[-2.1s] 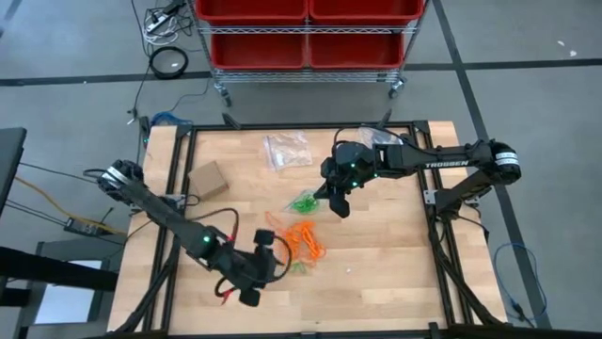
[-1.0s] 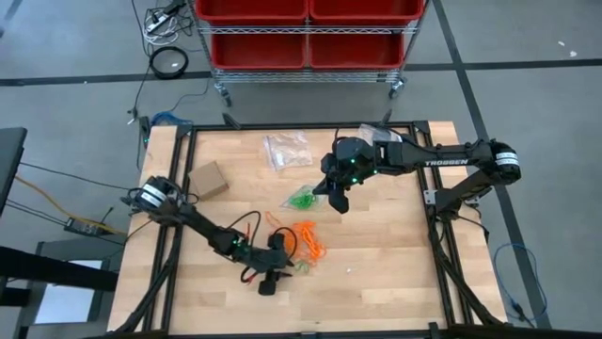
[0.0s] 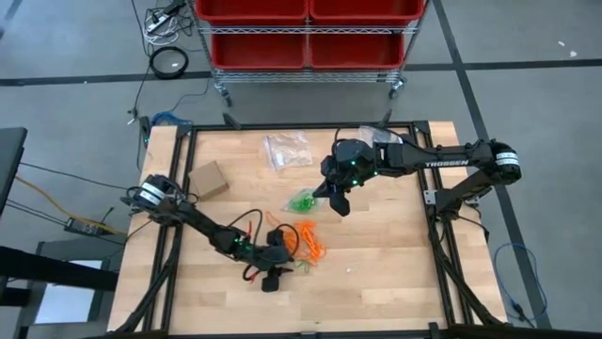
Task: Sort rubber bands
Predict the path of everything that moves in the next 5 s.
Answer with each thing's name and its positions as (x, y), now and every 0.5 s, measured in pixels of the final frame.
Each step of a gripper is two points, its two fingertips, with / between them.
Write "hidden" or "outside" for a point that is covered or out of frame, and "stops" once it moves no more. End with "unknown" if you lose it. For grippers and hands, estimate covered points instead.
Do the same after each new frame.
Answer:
green rubber band: (303, 266) (304, 266) (305, 255) (305, 242) (311, 228) (306, 205) (305, 204) (303, 202) (301, 199) stops
robot's left gripper: (291, 259)/(290, 269) (297, 258)/(295, 266) (297, 266)/(297, 267) (294, 244)/(294, 244) (305, 227)/(305, 227) (301, 201)/(301, 201) (302, 203)/(302, 203) (303, 192)/(303, 204) (278, 194)/(281, 208) (275, 203)/(279, 216) (272, 196)/(278, 209)

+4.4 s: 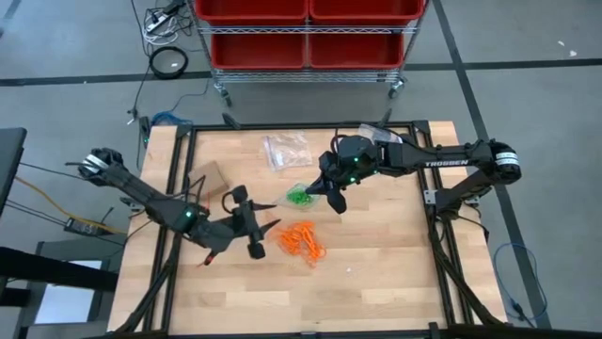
clear bag of green rubber bands: (297, 197) (296, 199) (296, 200) (296, 201) (296, 201) (297, 202) (298, 204) (297, 213) (299, 216) stops
green rubber band: (299, 197) (298, 199) (297, 200) (296, 201) (296, 202) (297, 203) (298, 205) (293, 216) (295, 218) stops
robot's left gripper: (277, 206)/(281, 220) (272, 197)/(278, 209) (275, 204)/(280, 216) (275, 204)/(280, 215) (281, 204)/(284, 213) (283, 207)/(284, 210) (283, 212)/(283, 212) (283, 216)/(283, 216) stops
robot's right gripper: (306, 192)/(306, 192) (306, 193)/(306, 193) (306, 194)/(306, 194) (306, 195)/(306, 195) (306, 195)/(306, 195) (306, 195)/(306, 195) (306, 196)/(306, 196) (308, 204)/(307, 200) (322, 192)/(321, 184) (328, 206)/(327, 199) (321, 210)/(320, 202)

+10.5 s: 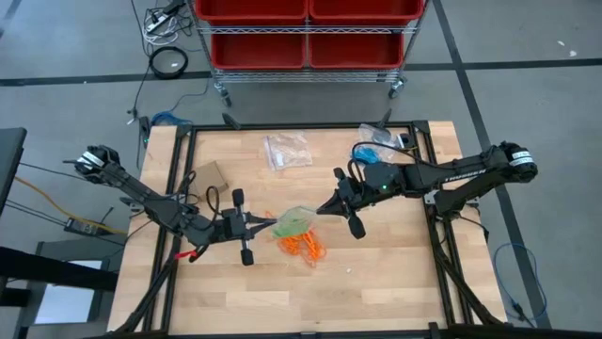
clear bag of green rubber bands: (294, 221) (294, 223) (295, 223) (305, 221) (314, 222) (318, 219) (320, 222) (320, 218) (320, 222) (326, 235) (327, 224)
green rubber band: (293, 226) (294, 226) (295, 226) (308, 224) (319, 224) (319, 221) (322, 225) (322, 220) (319, 225) (321, 236) (324, 230)
robot's left gripper: (277, 222)/(277, 222) (276, 224)/(276, 224) (276, 226)/(276, 227) (274, 218)/(276, 232) (289, 205)/(291, 223) (311, 197)/(312, 215) (316, 206)/(315, 215) (319, 203)/(319, 214) (317, 211)/(317, 211) (311, 212)/(311, 214) (306, 207)/(305, 216)

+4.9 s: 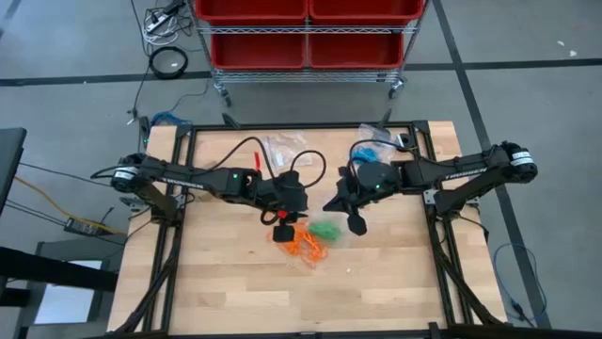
clear bag of green rubber bands: (326, 225) (328, 220) (328, 220) (328, 220) (328, 220) (328, 221) (328, 222) (325, 224) (321, 220) (317, 215) (314, 211)
green rubber band: (324, 230) (325, 229) (325, 229) (325, 229) (325, 229) (325, 230) (325, 231) (323, 232) (319, 227) (315, 222) (312, 217)
robot's left gripper: (308, 209)/(307, 216) (305, 200)/(307, 211) (308, 200)/(311, 206) (321, 203)/(323, 207) (312, 192)/(316, 199) (321, 199)/(325, 205) (326, 202)/(327, 204) (327, 206)/(327, 206) (317, 199)/(317, 199) (314, 205)/(314, 205) (315, 204)/(315, 204)
robot's right gripper: (324, 209)/(323, 209) (350, 217)/(351, 215) (348, 224)/(352, 219) (345, 223)/(349, 219) (346, 223)/(349, 218) (345, 223)/(348, 219) (344, 222)/(347, 217) (334, 217)/(334, 213) (332, 202)/(332, 196) (324, 203)/(324, 193) (328, 211)/(328, 200)

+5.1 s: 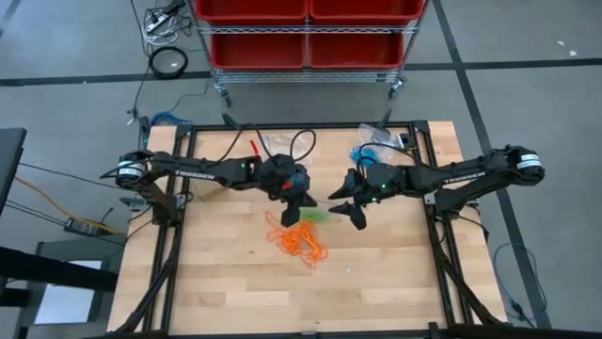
clear bag of green rubber bands: (315, 211) (315, 213) (317, 213) (318, 212) (319, 212) (324, 219) (321, 217) (316, 213) (311, 221) (310, 222) (312, 226)
green rubber band: (313, 216) (312, 218) (313, 216) (314, 215) (315, 214) (321, 223) (318, 219) (314, 214) (308, 223) (306, 224) (309, 229)
robot's right gripper: (329, 211)/(329, 200) (330, 212)/(330, 207) (330, 210)/(330, 210) (330, 210)/(330, 210) (330, 209)/(330, 209) (327, 210)/(327, 209) (328, 217)/(326, 209) (324, 213)/(322, 205) (307, 217)/(306, 212) (311, 219)/(309, 214) (312, 219)/(312, 217)

